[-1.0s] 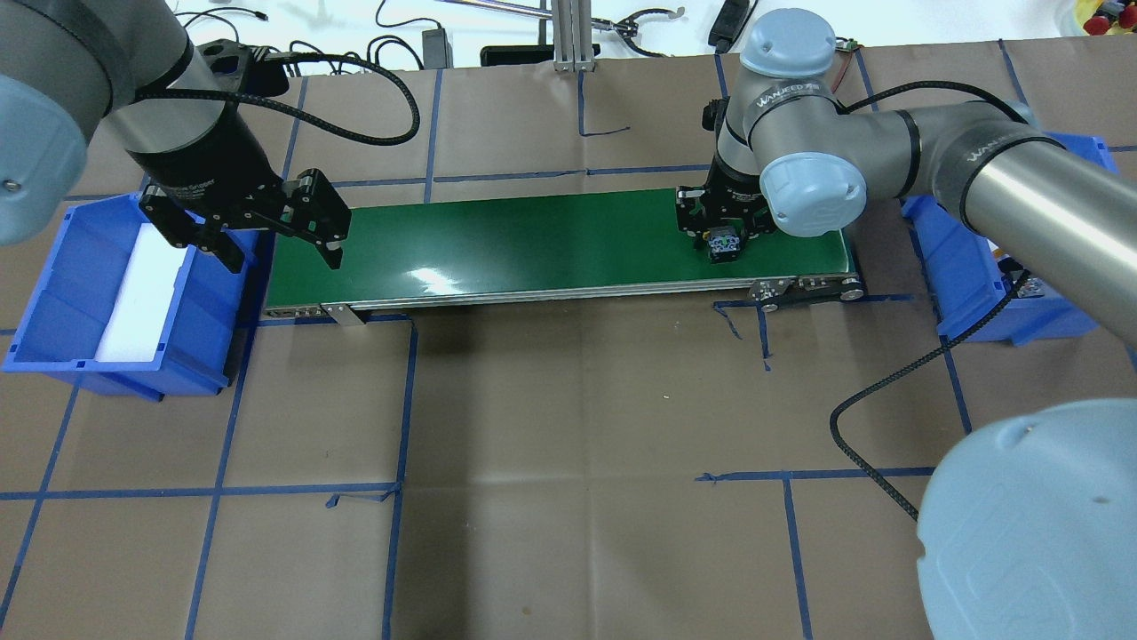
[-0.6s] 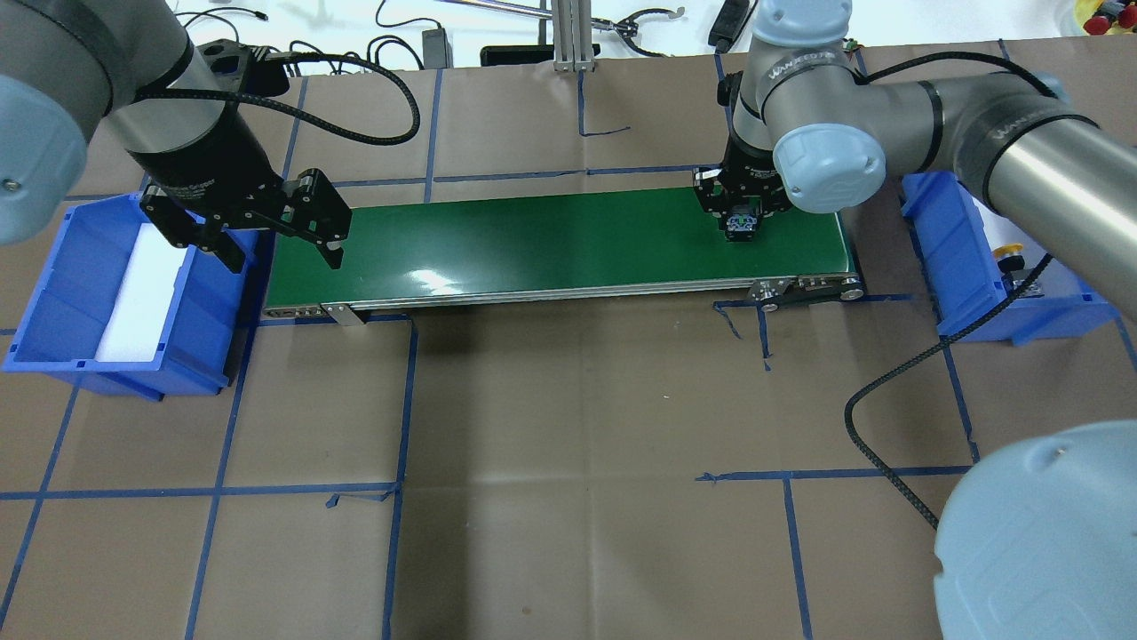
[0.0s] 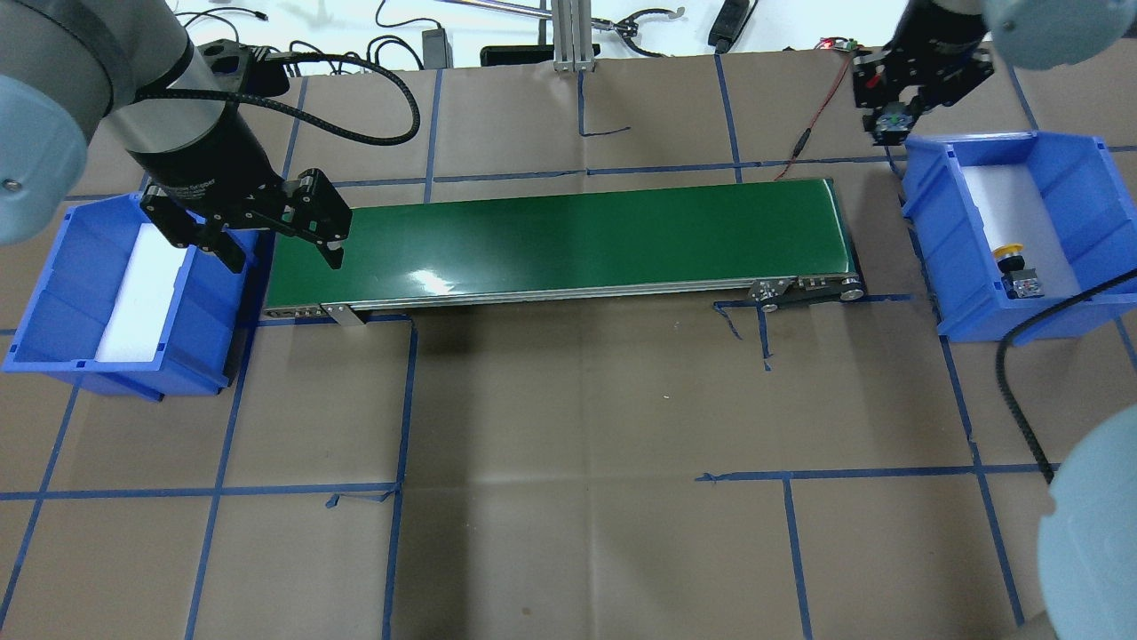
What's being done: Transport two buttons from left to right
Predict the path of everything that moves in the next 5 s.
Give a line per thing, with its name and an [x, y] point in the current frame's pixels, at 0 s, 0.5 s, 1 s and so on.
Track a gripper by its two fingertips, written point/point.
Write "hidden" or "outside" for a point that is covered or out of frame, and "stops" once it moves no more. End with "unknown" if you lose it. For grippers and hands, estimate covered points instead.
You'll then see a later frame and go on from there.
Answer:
red-capped push button: [892, 117] [1033, 119] [1038, 158] [1008, 193] [1002, 199] [997, 204] [997, 204] [997, 204] [997, 204] [997, 204] hidden
robot's right gripper: [872, 124]/[906, 124] [1016, 128]/[1049, 124] [1026, 169]/[1056, 165] [995, 204]/[1021, 200] [981, 217]/[1011, 212] [978, 201]/[1040, 192] [1019, 144]/[1095, 132] [950, 109]/[1036, 104] [813, 137]/[905, 138] [756, 202]/[849, 200] [756, 225]/[850, 223]

